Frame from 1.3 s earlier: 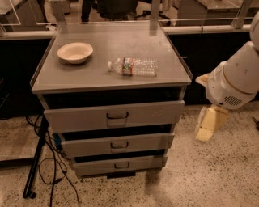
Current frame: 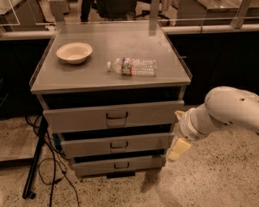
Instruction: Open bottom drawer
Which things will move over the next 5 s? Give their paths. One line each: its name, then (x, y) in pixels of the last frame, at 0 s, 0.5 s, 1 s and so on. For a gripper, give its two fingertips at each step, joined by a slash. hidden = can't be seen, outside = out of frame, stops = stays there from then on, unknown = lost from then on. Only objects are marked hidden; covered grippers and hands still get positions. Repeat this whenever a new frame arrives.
robot gripper with yellow fingers: (176, 112)/(170, 159) (174, 114)/(169, 161) (167, 125)/(162, 171) (161, 136)/(158, 181) (159, 143)/(156, 187) (158, 148)/(154, 190) (157, 148)/(153, 188) (156, 147)/(151, 186) (157, 143)/(153, 177) (156, 146)/(151, 181) (152, 152)/(148, 186)

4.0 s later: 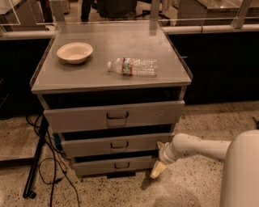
robot gripper with yellow fingers: (157, 143)/(153, 177) (156, 146)/(151, 181) (152, 152)/(148, 186) (149, 158)/(145, 192) (149, 160)/(144, 194) (148, 157)/(143, 190) (147, 154)/(142, 187) (148, 151)/(142, 183) (148, 151)/(142, 179) (149, 151)/(142, 177) (147, 152)/(141, 180)

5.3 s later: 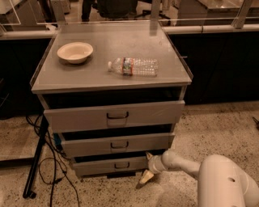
grey drawer with black handle: (120, 163) (120, 164) (120, 165) (120, 165) (120, 165) (120, 167) (120, 168) stops
robot gripper with yellow fingers: (146, 153)/(141, 183) (146, 154)/(141, 180) (146, 155)/(140, 177) (146, 155)/(141, 171) (146, 157)/(142, 169) (144, 160)/(142, 170) (143, 164)/(142, 170) (144, 163)/(142, 172) (145, 159)/(141, 177) (145, 159)/(141, 179) (143, 165)/(142, 172)

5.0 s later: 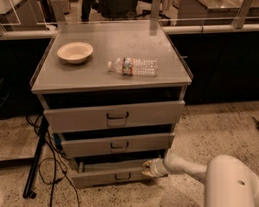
robot gripper with yellow fingers: (143, 165)/(142, 172) (144, 169)/(143, 176) (144, 173)/(144, 180) (145, 175)/(144, 182) (145, 175)/(144, 182) (146, 172)/(144, 185) (149, 164)/(144, 193) (148, 168)/(144, 188) (147, 171)/(146, 181) (149, 166)/(146, 183) (151, 160)/(146, 186)

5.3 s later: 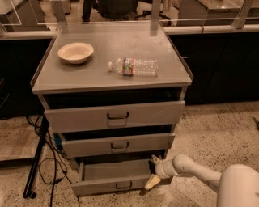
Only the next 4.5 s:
grey drawer with black handle: (121, 173) (121, 173) (121, 173) (121, 174) (121, 174) (121, 175) (121, 177) (121, 179) stops
robot gripper with yellow fingers: (153, 156)/(146, 188) (151, 161)/(146, 189) (155, 169)/(150, 204) (156, 171)/(150, 205) (155, 172)/(150, 201) (155, 173)/(149, 192) (153, 179)/(150, 190) (151, 183)/(151, 191) (151, 186)/(151, 193) (151, 186)/(151, 193)

